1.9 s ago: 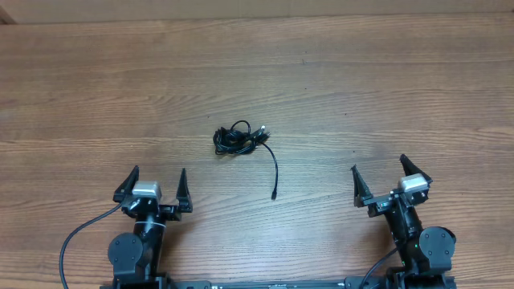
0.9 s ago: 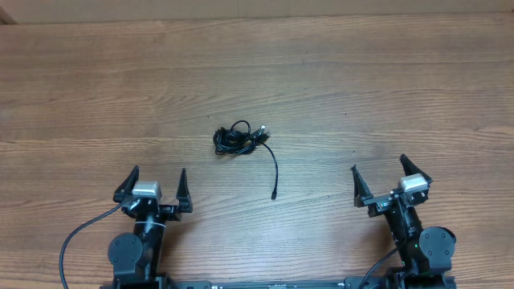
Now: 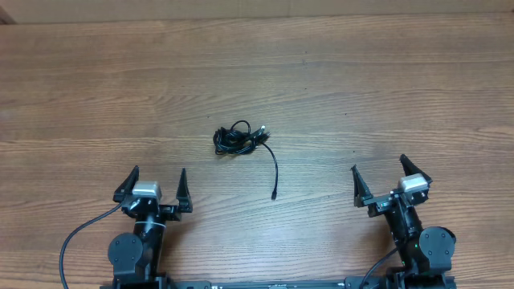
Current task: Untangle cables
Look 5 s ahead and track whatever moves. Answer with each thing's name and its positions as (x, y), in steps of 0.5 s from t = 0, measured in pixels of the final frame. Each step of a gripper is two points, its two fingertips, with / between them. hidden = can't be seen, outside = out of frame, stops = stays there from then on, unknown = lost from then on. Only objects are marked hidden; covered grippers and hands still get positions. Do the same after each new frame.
robot's left gripper: (140, 168)/(183, 170) (144, 170)/(185, 172) (145, 168)/(186, 169) (148, 165)/(187, 166) (149, 165)/(188, 164) (152, 164)/(191, 165) (155, 164)/(194, 168) (159, 163)/(197, 169) (169, 162)/(206, 171) (173, 161)/(209, 171) (172, 159)/(209, 169)

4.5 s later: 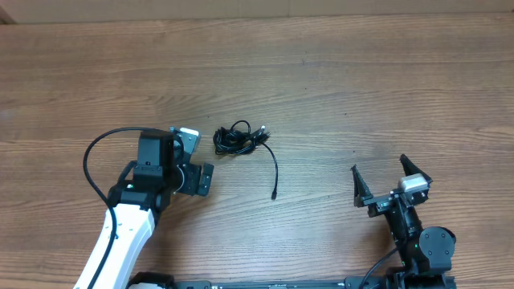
robot's left gripper: (173, 161)/(209, 171) (172, 159)/(209, 169) (172, 159)/(209, 169) (171, 159)/(208, 169) (171, 159)/(208, 169) (171, 159)/(208, 169) (171, 158)/(208, 168) (174, 158)/(211, 168) (178, 152)/(214, 163) (178, 138)/(215, 149) (193, 134)/(228, 148)

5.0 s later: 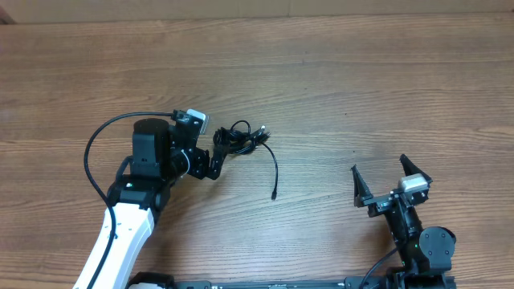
robot's left gripper: (193, 134)/(228, 148) (201, 139)/(234, 152) stops

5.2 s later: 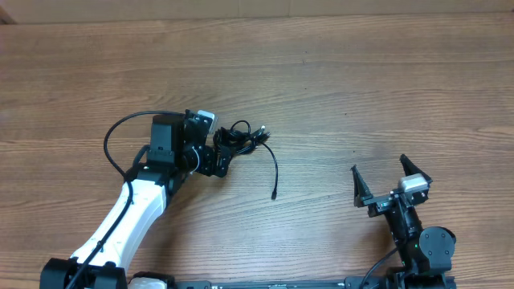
robot's left gripper: (201, 140)/(234, 152) (201, 140)/(233, 152) (194, 140)/(228, 151) (194, 140)/(228, 151) (194, 138)/(228, 149) (195, 137)/(229, 148) (189, 145)/(223, 154) (188, 134)/(223, 142) (186, 136)/(222, 140) (188, 141)/(222, 143) (191, 135)/(223, 134)

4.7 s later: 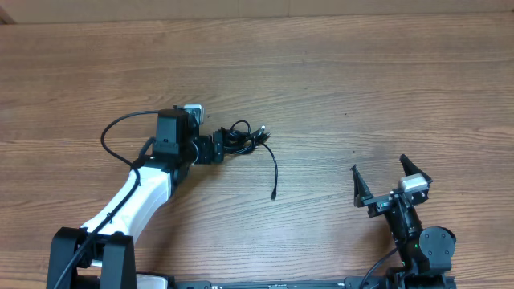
tangled black cable bundle: (243, 142) (243, 142) (243, 142) (243, 142) (243, 142) (243, 142) (243, 143) (252, 125) (258, 115) (260, 113) (260, 110)
robot's left gripper: (190, 139)/(223, 139) (191, 137)/(222, 136) (194, 137)/(223, 137) (205, 132)/(234, 135) (207, 134)/(234, 136) (209, 138)/(227, 138) (216, 137)/(219, 137) (226, 127)/(228, 126) (237, 116)/(238, 114) (231, 124)/(231, 122) (233, 125)/(233, 122)
robot's right gripper: (356, 168)/(399, 156) (356, 168)/(399, 156) (356, 168)/(399, 156) (356, 168)/(399, 156) (356, 168)/(399, 156) (356, 168)/(399, 156) (356, 168)/(399, 156) (356, 168)/(399, 156) (356, 168)/(399, 156) (348, 172)/(389, 154) (331, 191)/(354, 170)

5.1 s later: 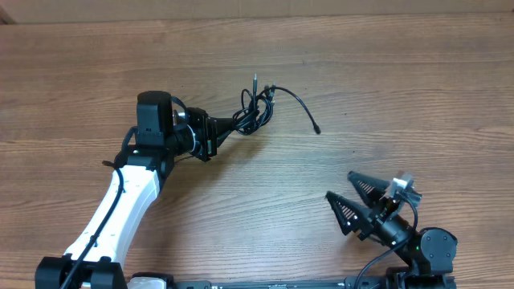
tangled black cable bundle: (259, 110) (259, 111) (259, 114) (257, 115) (256, 116) (257, 116) (268, 120) (274, 120) (282, 121) (288, 124) (292, 129)
robot's left gripper: (233, 125)/(233, 123) (234, 127)/(234, 125) (234, 129)/(234, 127) (234, 130)/(234, 128) (234, 130)/(233, 128) (233, 130)/(233, 129) (246, 136)/(246, 134) (252, 133)/(252, 132) (260, 134)/(259, 132) (266, 137)/(266, 136) (270, 140)/(270, 139)
robot's right gripper: (330, 194)/(348, 174) (330, 198)/(342, 178) (339, 179)/(352, 165) (324, 144)/(335, 140) (282, 143)/(291, 146) (273, 146)/(283, 152) (278, 141)/(283, 150) (281, 143)/(285, 152) (284, 140)/(288, 150) (288, 137)/(292, 146) (290, 144)/(290, 145)

